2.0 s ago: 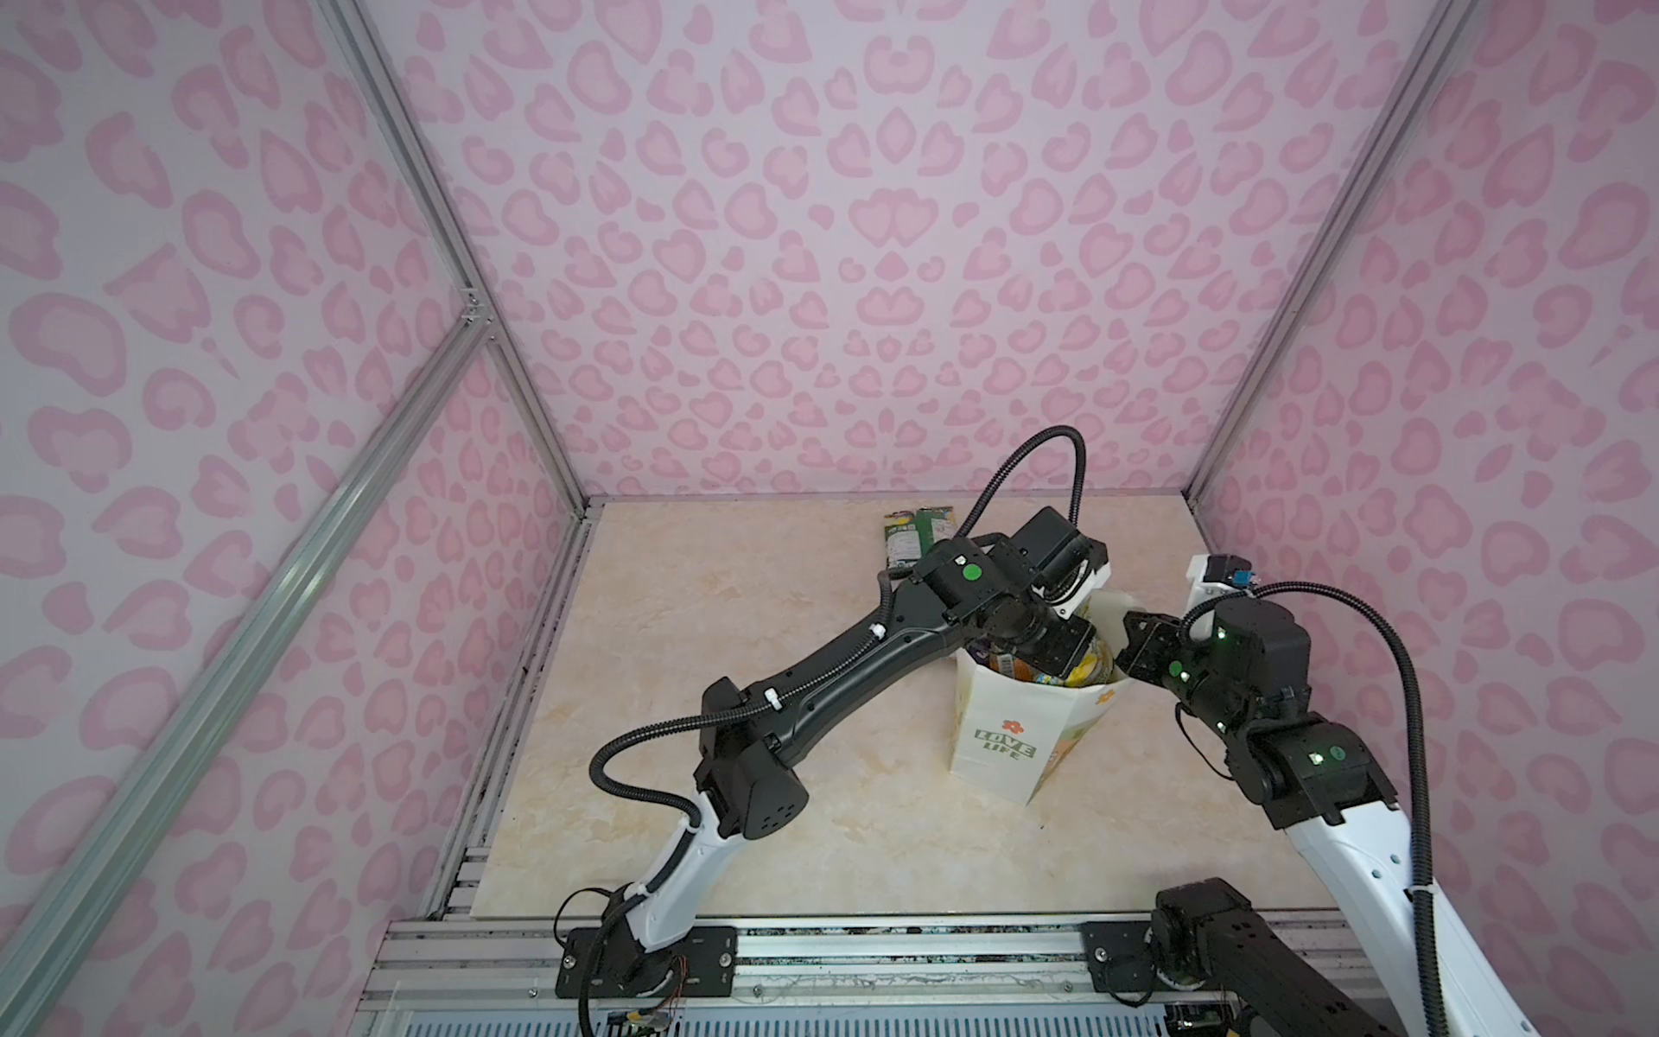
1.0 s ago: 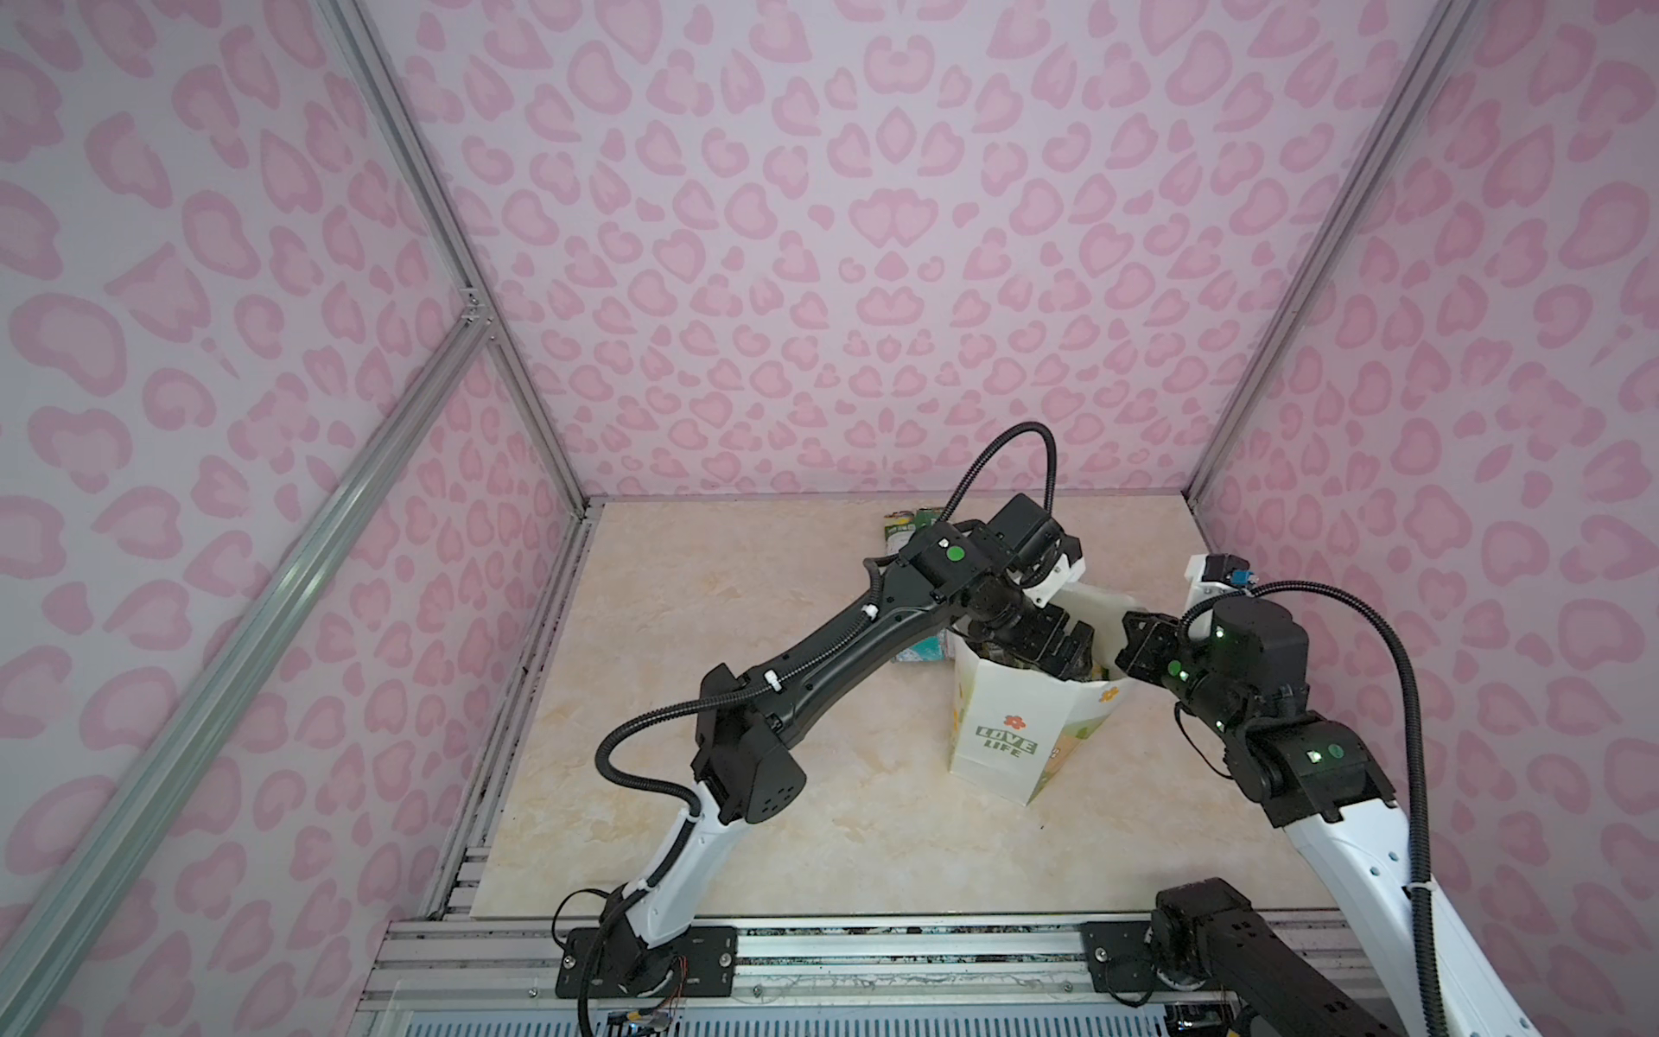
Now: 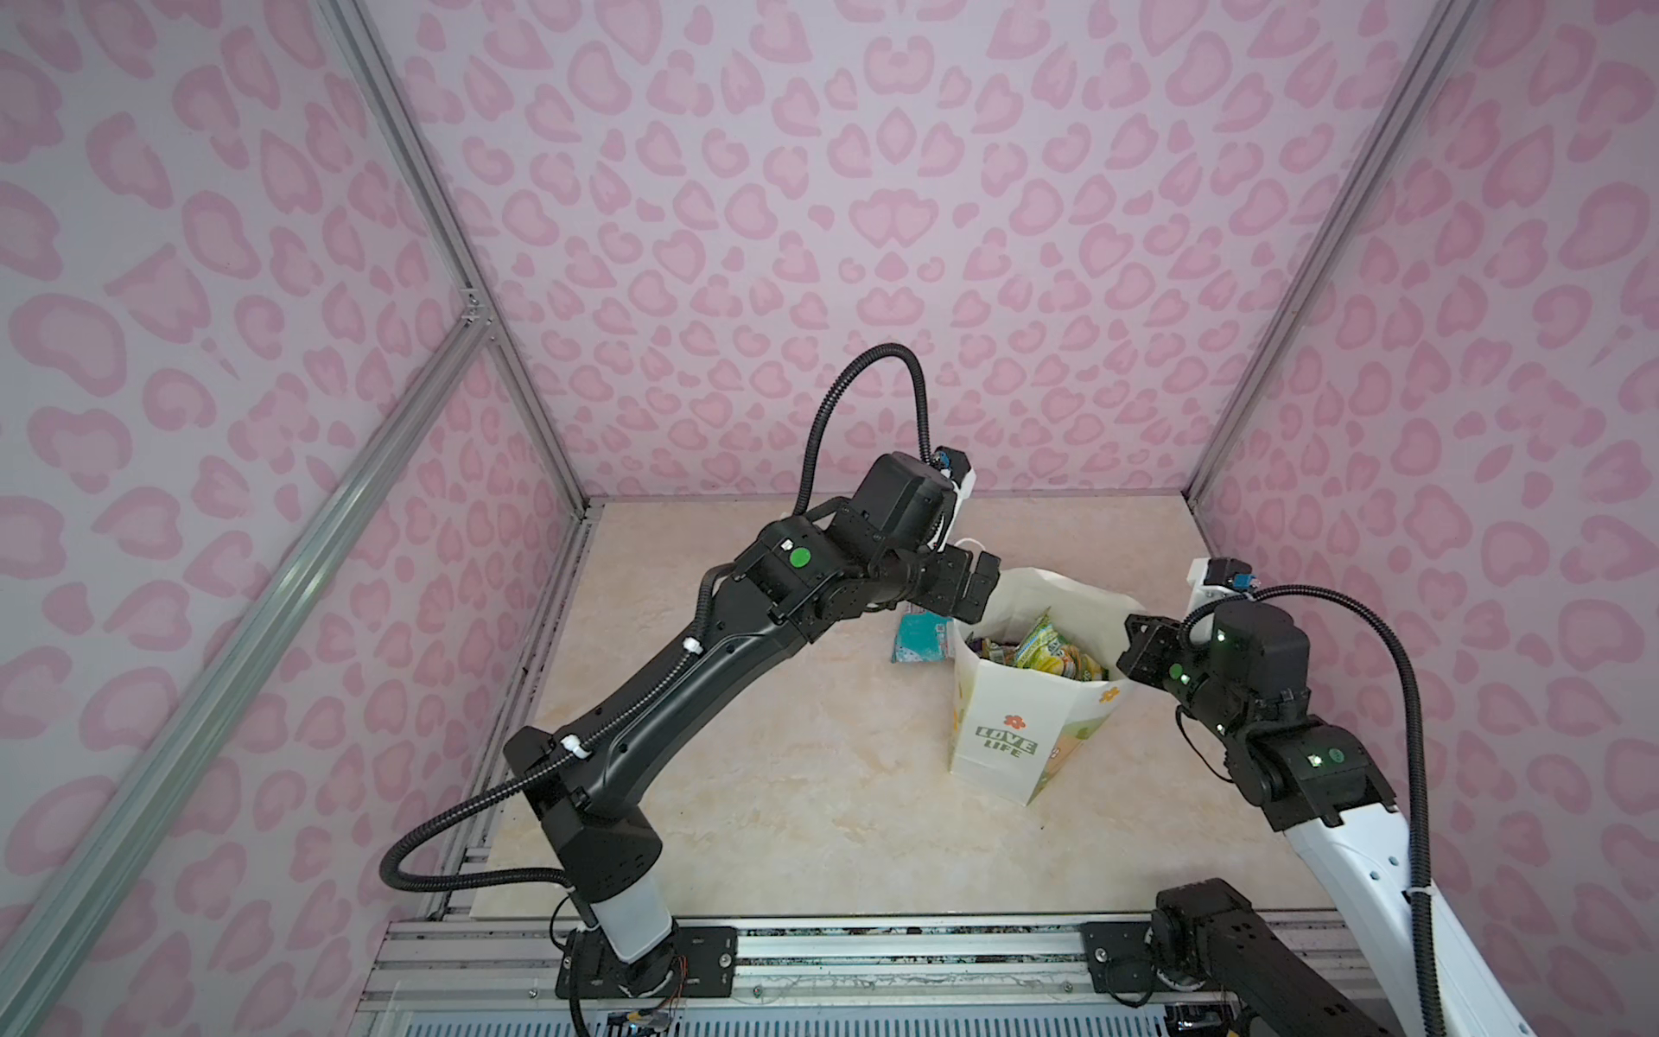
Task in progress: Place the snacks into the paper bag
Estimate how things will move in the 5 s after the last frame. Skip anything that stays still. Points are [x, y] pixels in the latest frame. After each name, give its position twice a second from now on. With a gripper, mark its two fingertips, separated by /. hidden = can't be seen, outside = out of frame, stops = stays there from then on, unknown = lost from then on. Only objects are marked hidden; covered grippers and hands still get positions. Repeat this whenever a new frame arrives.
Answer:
white paper bag: [1037, 679] [1040, 679] [957, 679] [877, 654] [825, 617] [826, 621] [816, 624] stops
yellow-green snack packet: [1052, 653] [1055, 653] [966, 648] [881, 625] [826, 590] [826, 595] stops
robot's left gripper: [924, 552]/[999, 581] [978, 563]/[981, 564] [890, 562]/[893, 562] [759, 569]/[762, 569] [747, 572]/[749, 572] [741, 553]/[743, 552] [724, 562]/[726, 561] stops
robot's right gripper: [1129, 619]/[1132, 620] [1130, 620]/[1133, 622] [1056, 582]/[1059, 582] [928, 530]/[931, 530] [873, 518]/[876, 518] [853, 504]/[887, 504] [880, 493]/[939, 491] [1002, 562]/[1053, 583] [965, 589]/[1001, 613] [959, 595]/[986, 615] [959, 609]/[967, 616]

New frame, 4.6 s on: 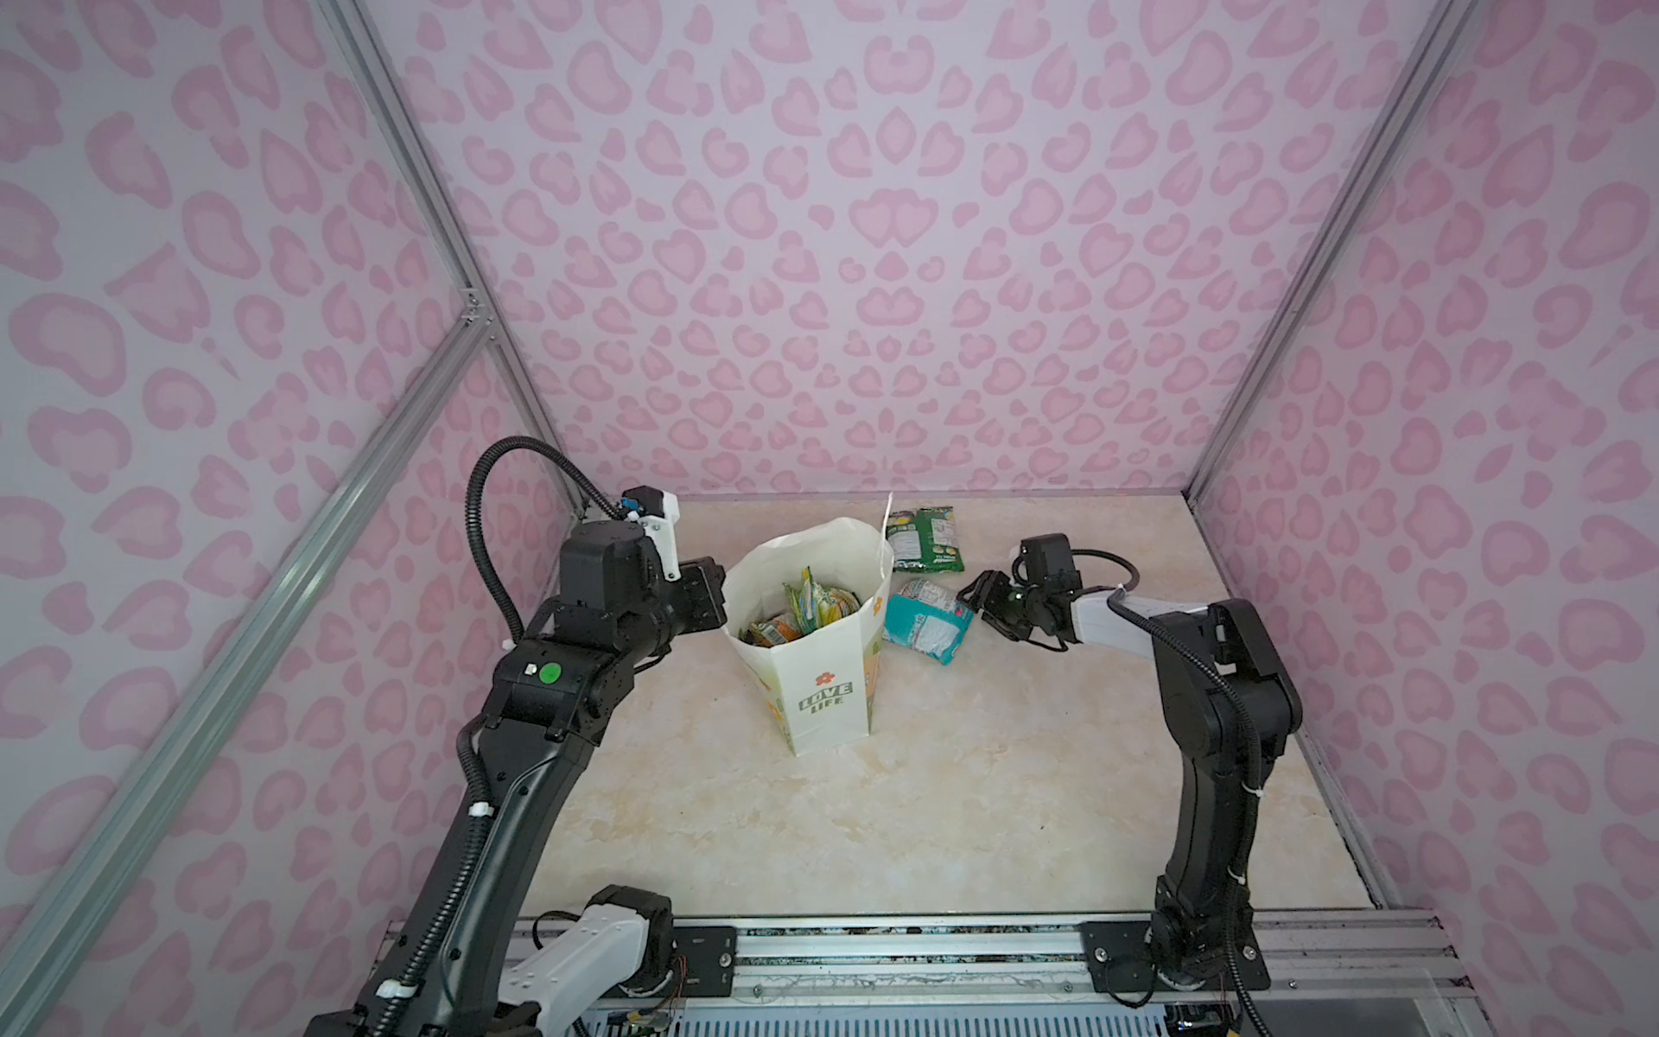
teal snack packet: [928, 620] [958, 615] [989, 611] [1019, 607] [1044, 547] [948, 474] [852, 480] [813, 581] [806, 586] [793, 582] [793, 596]
robot's right gripper: [958, 596]/[982, 615] [961, 611]/[965, 615] [973, 599]/[975, 600] [1023, 572]/[1024, 573] [1064, 515]/[1066, 516] [973, 433]/[975, 433] [859, 436]/[861, 436] [821, 532]/[823, 532] [794, 541]/[796, 540] [782, 540]/[785, 539] [801, 569]/[803, 569]

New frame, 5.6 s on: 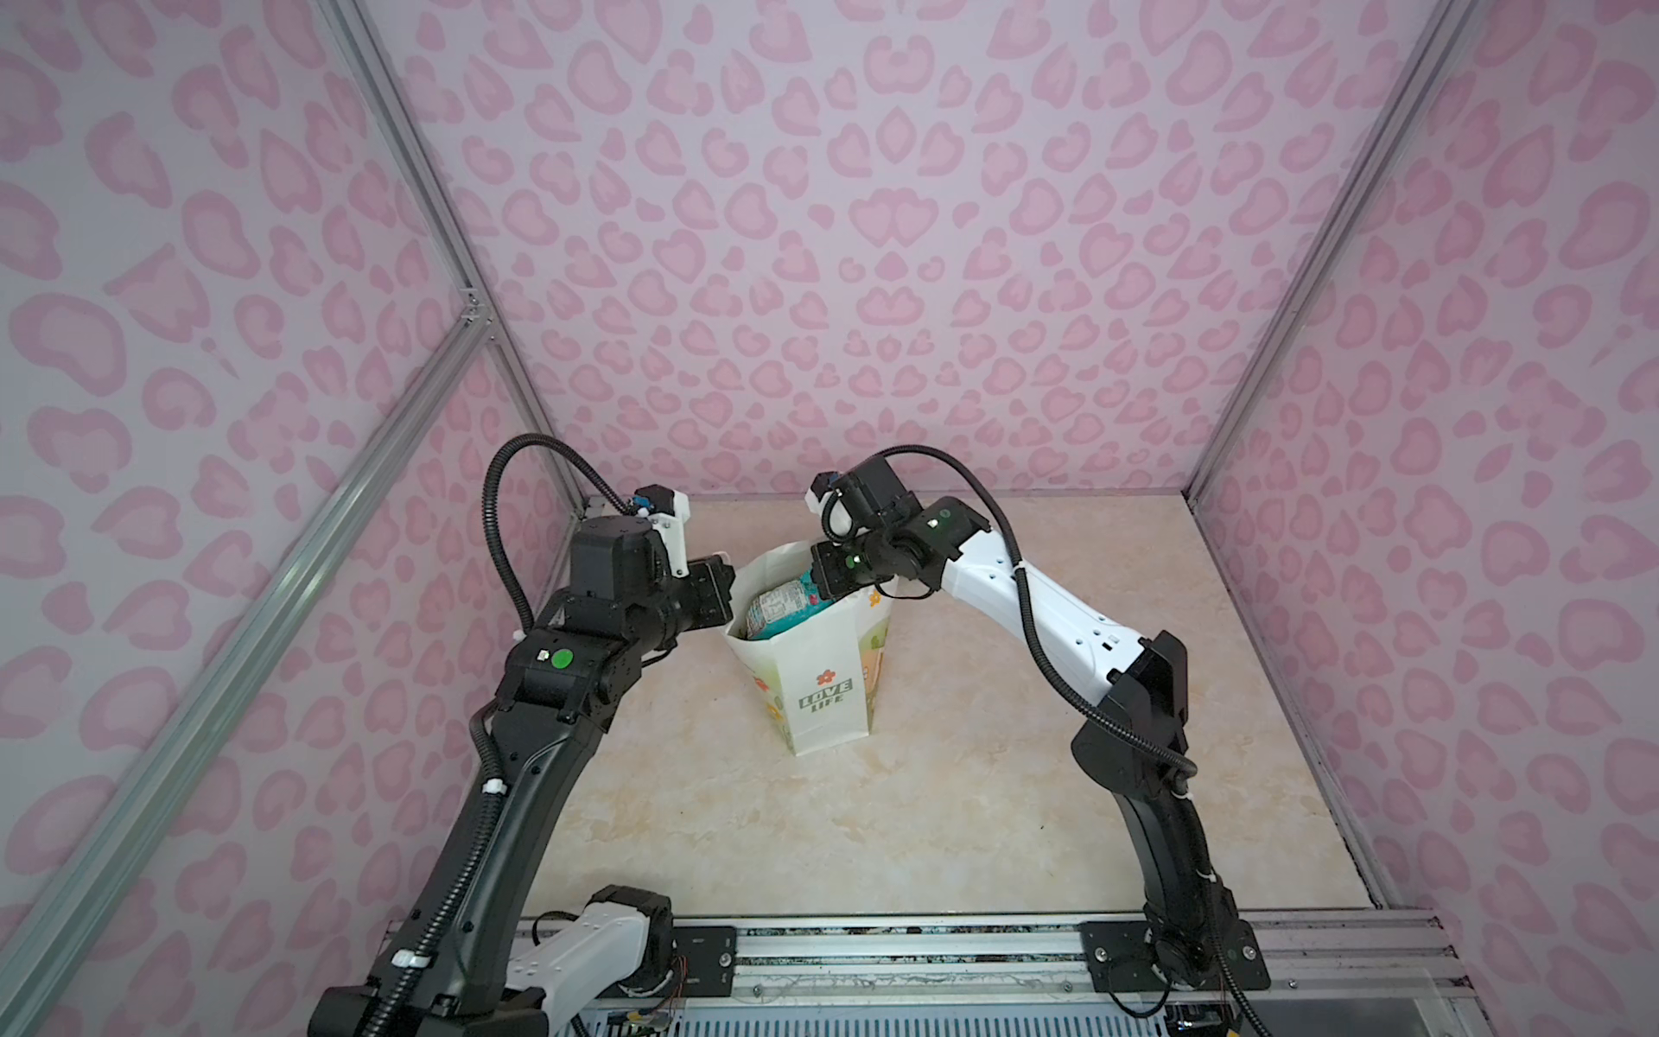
green snack packet: hidden hidden hidden [920, 539] [920, 539] [920, 539] [920, 539] [928, 552] [962, 581] [986, 582] [988, 548]
robot's right gripper: [811, 579]/[814, 578] [786, 568]/[829, 551] [864, 521]/[932, 498] [995, 540]/[1050, 561] [953, 553]/[991, 575] [935, 544]/[963, 566] [931, 554]/[943, 563] [943, 568]/[944, 569] [975, 588]/[976, 589] [1008, 596]/[1010, 597] [1008, 545]/[1010, 546]

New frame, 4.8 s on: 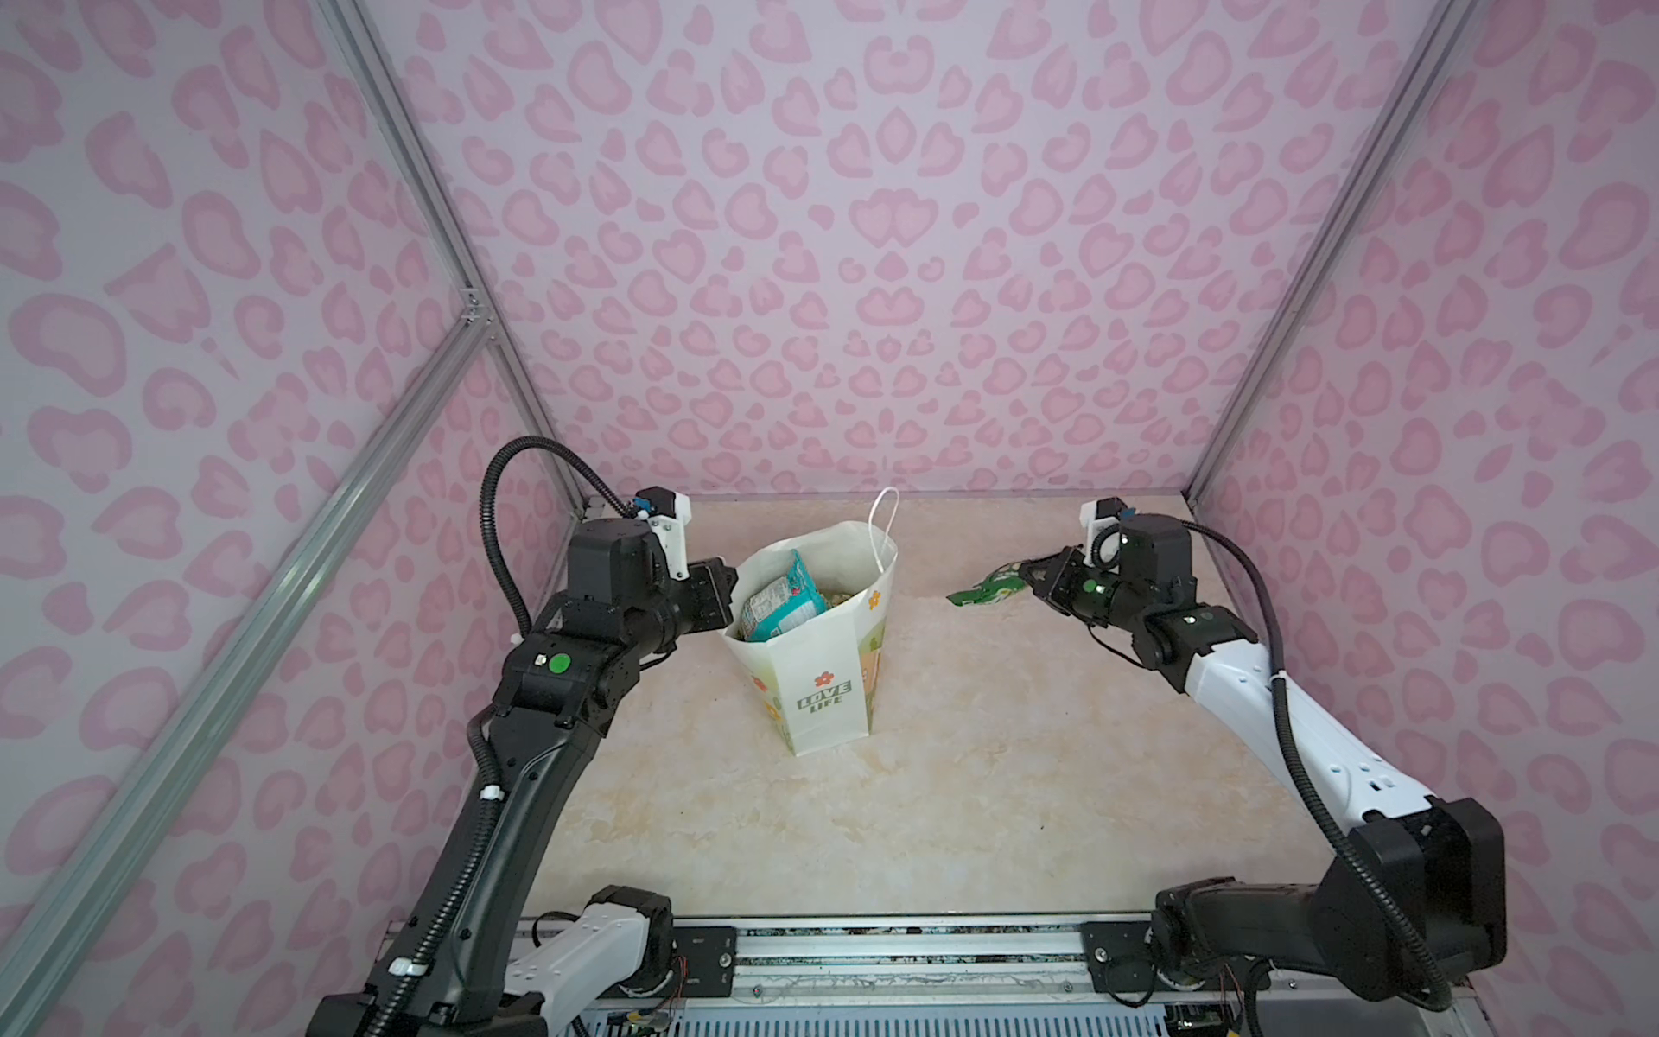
green snack packet: [1001, 583] [970, 495] [895, 440] [796, 477] [798, 568] [798, 589] [797, 599] [796, 607] [820, 602] hidden hidden
robot's right gripper: [1019, 567]/[1021, 568] [980, 477]/[982, 477] [901, 393]/[903, 393] [809, 438]/[811, 438] [812, 521]/[815, 521] [807, 556]/[809, 555] [777, 577]/[779, 577] [794, 583]/[804, 583] [788, 569]/[833, 565] [792, 558]/[853, 545] [760, 586]/[819, 574]

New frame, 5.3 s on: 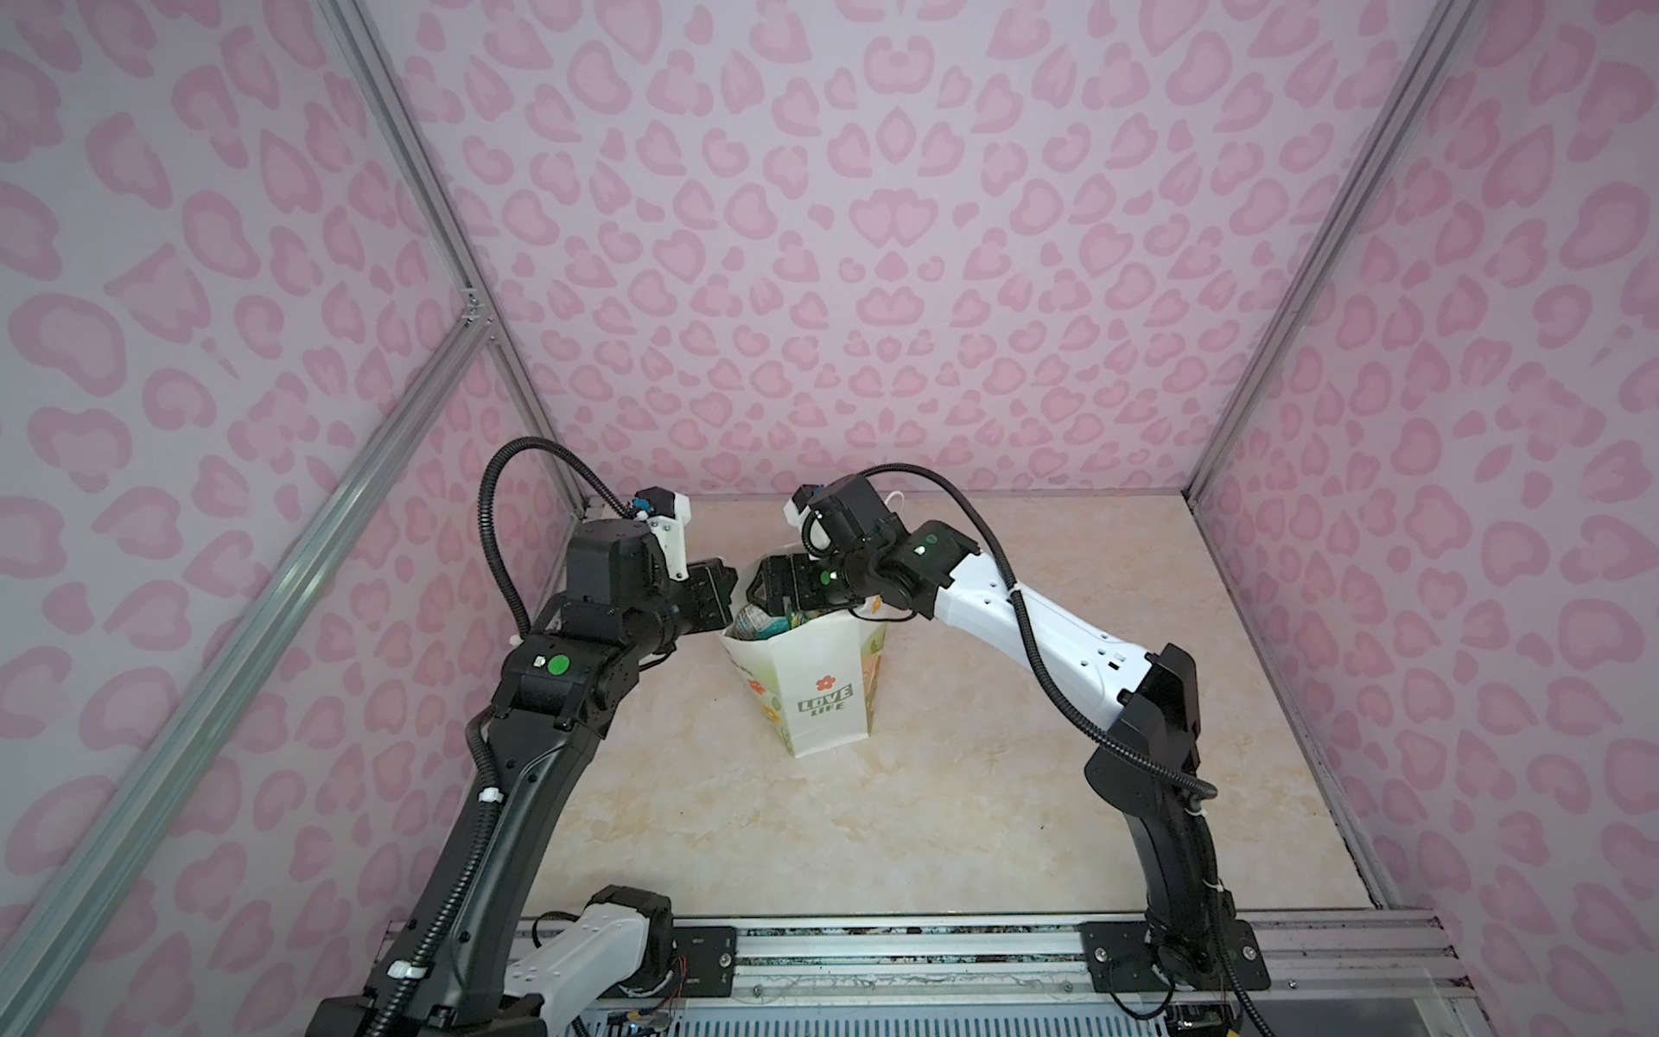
white paper bag: [811, 638] [813, 634] [814, 633] [812, 633] [857, 627] [895, 626] stops
teal snack packet: [772, 620] [776, 610] [778, 607] [776, 607] [826, 593] [870, 587] [874, 601] stops
green snack packet: hidden [830, 596] [837, 590] [835, 588] [897, 588] [949, 596] [949, 614] stops
robot's left gripper: [733, 574]/[735, 574] [733, 574]/[735, 574] [734, 574]/[736, 574] [734, 574]/[736, 574] [795, 517]/[797, 517] [842, 524]/[844, 523] [835, 539]/[863, 527] [815, 546]/[867, 531] [725, 562]/[789, 549] [610, 654]/[679, 622] [593, 665]/[659, 638]
robot's right gripper: [748, 596]/[805, 591] [823, 529]/[885, 520] [839, 523]/[894, 524] [810, 486]/[850, 494] [891, 471]/[917, 482] [941, 486]/[968, 499] [953, 503]/[986, 516] [948, 523]/[982, 542] [1008, 542]/[1064, 561] [1087, 572]/[1158, 596] [1120, 611]/[1190, 635]

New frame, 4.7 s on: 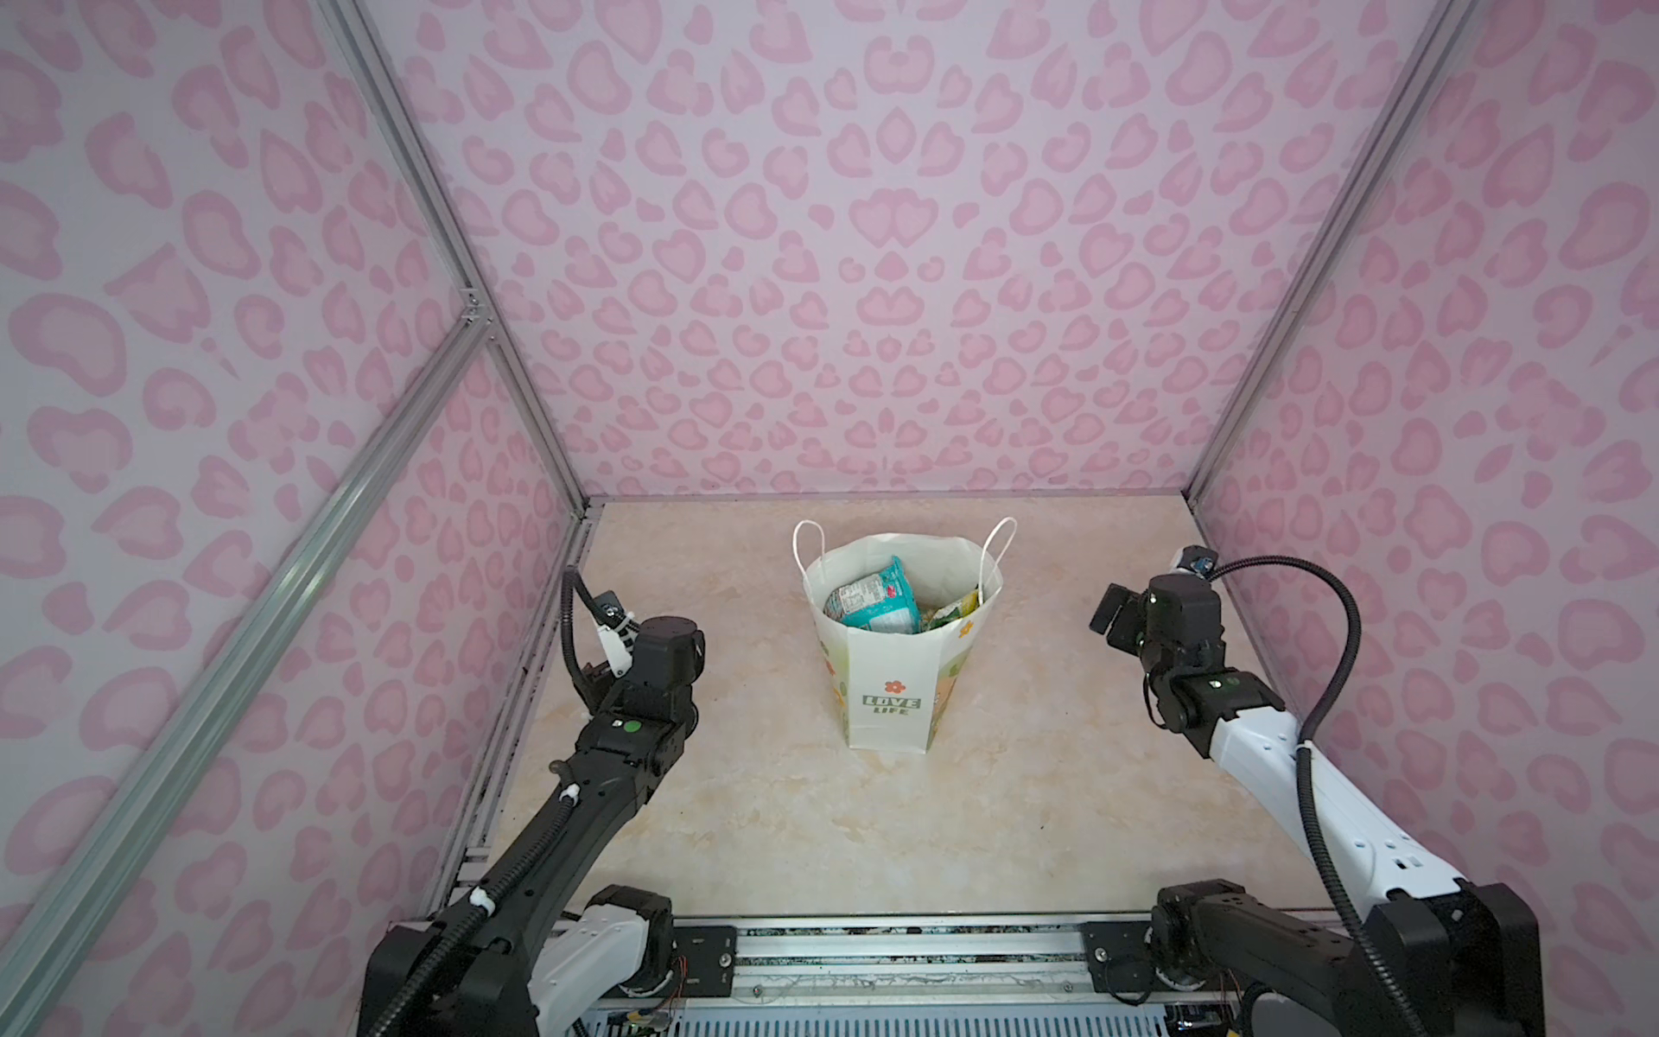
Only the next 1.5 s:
robot's right gripper: [1110, 594]/[1179, 621] [1126, 629]/[1198, 649] [1111, 629]/[1180, 644] [1102, 627]/[1170, 638]

